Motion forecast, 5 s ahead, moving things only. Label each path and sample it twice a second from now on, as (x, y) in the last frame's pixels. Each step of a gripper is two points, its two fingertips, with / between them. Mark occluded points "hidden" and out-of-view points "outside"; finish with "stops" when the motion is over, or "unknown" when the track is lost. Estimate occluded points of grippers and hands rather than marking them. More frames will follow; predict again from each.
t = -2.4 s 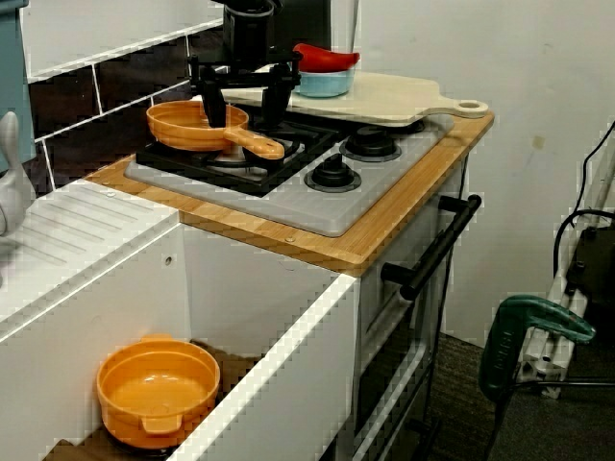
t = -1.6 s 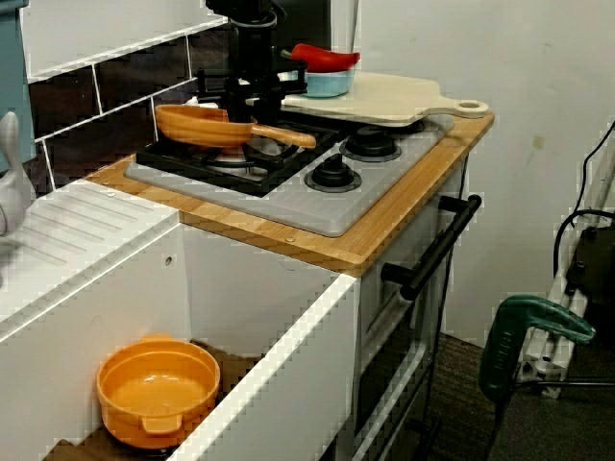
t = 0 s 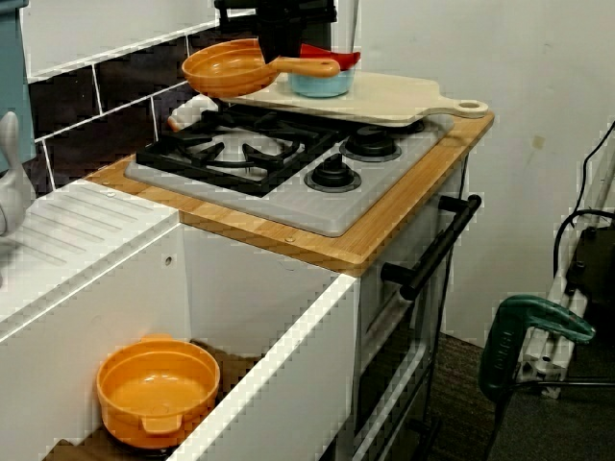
orange frying pan: (246, 68) (260, 76) (260, 87) (257, 98) (252, 109) (245, 119) stops
black robot gripper: (270, 63)/(290, 61) (284, 72)/(306, 70) (285, 84)/(307, 83) (282, 97)/(303, 97) (276, 107)/(297, 107) (268, 111)/(288, 112) (263, 87)/(297, 88) (258, 55)/(310, 56) (261, 26)/(320, 27) (275, 7)/(327, 8) (291, 15)/(338, 15)

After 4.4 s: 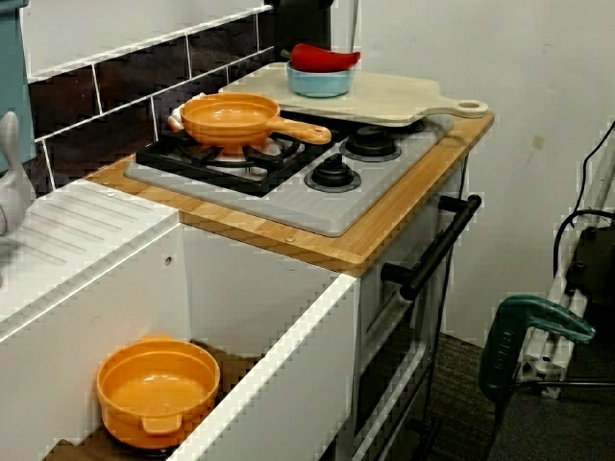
black robot gripper: (272, 6)/(325, 7) (288, 14)/(336, 14) (297, 21)/(342, 21) (298, 28)/(342, 28) (298, 36)/(342, 35) (299, 44)/(342, 42) (299, 56)/(338, 52) (299, 61)/(337, 56) (300, 62)/(337, 57) stops

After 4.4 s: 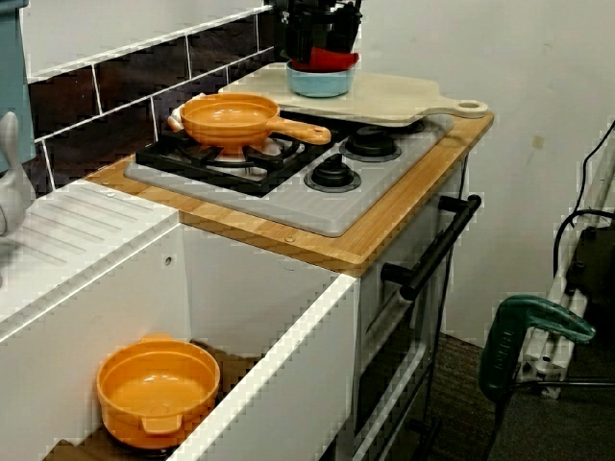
red chili pepper: (323, 60) (323, 59) (323, 58) (324, 58) (303, 54) (278, 50) (269, 56) (265, 64) (260, 72) (252, 85) (244, 99)
black robot gripper: (301, 63)/(337, 58) (303, 65)/(336, 60) (304, 68)/(335, 62) (306, 70)/(335, 65) (287, 67)/(316, 62) (262, 63)/(292, 58) (253, 69)/(284, 63) (246, 77)/(280, 71) (240, 85)/(276, 79) (236, 88)/(274, 82) (231, 92)/(273, 85)

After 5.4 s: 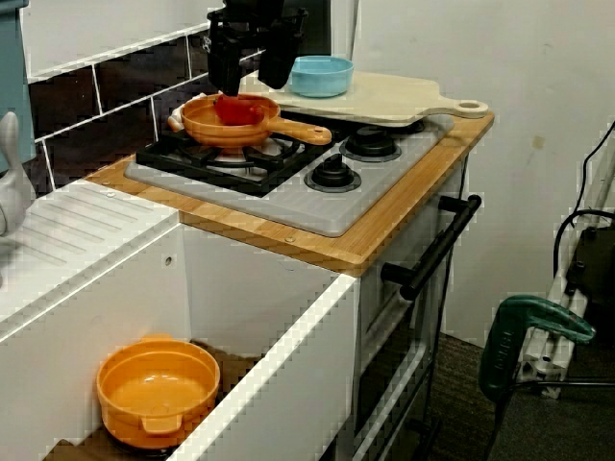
light blue bowl: (319, 76) (319, 76) (319, 76) (319, 76) (319, 76) (319, 76) (319, 76) (321, 77) (324, 77) (327, 78) (333, 82)
black robot gripper: (228, 95)/(272, 87) (249, 80)/(294, 71) (270, 65)/(316, 54) (279, 60)/(323, 50) (279, 61)/(321, 55) (269, 55)/(307, 50) (258, 50)/(294, 46) (263, 61)/(296, 54) (268, 73)/(299, 63) (275, 80)/(304, 68) (287, 74)/(321, 64)

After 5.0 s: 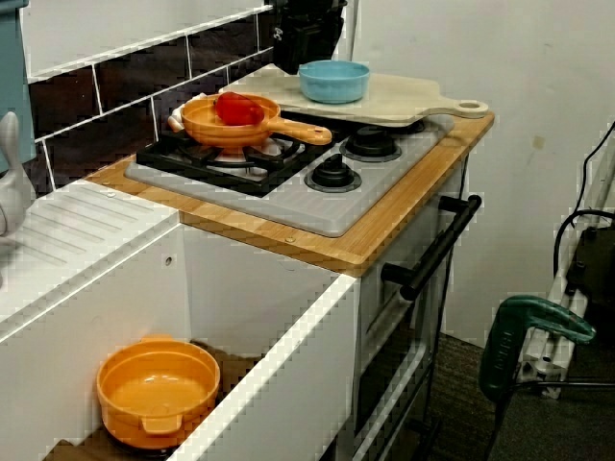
black robot gripper: (287, 74)/(321, 64) (286, 67)/(321, 56) (284, 60)/(321, 48) (285, 54)/(324, 42) (286, 48)/(329, 37) (302, 45)/(334, 37) (317, 43)/(340, 37) (332, 40)/(346, 37) (336, 51)/(350, 50) (336, 66)/(353, 66) (337, 81)/(356, 83)

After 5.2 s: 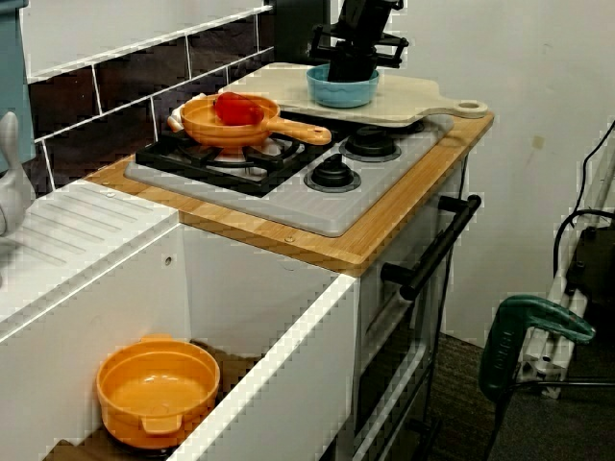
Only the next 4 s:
light blue bowl: (343, 85) (333, 82) (324, 79) (313, 76) (307, 74) (302, 74) stops
black robot gripper: (337, 87)/(357, 89) (322, 83)/(343, 85) (308, 79)/(328, 80) (294, 75)/(314, 76) (291, 74)/(311, 75) (290, 73)/(311, 74) (289, 73)/(310, 74) (313, 66)/(327, 67) (327, 62)/(337, 63)

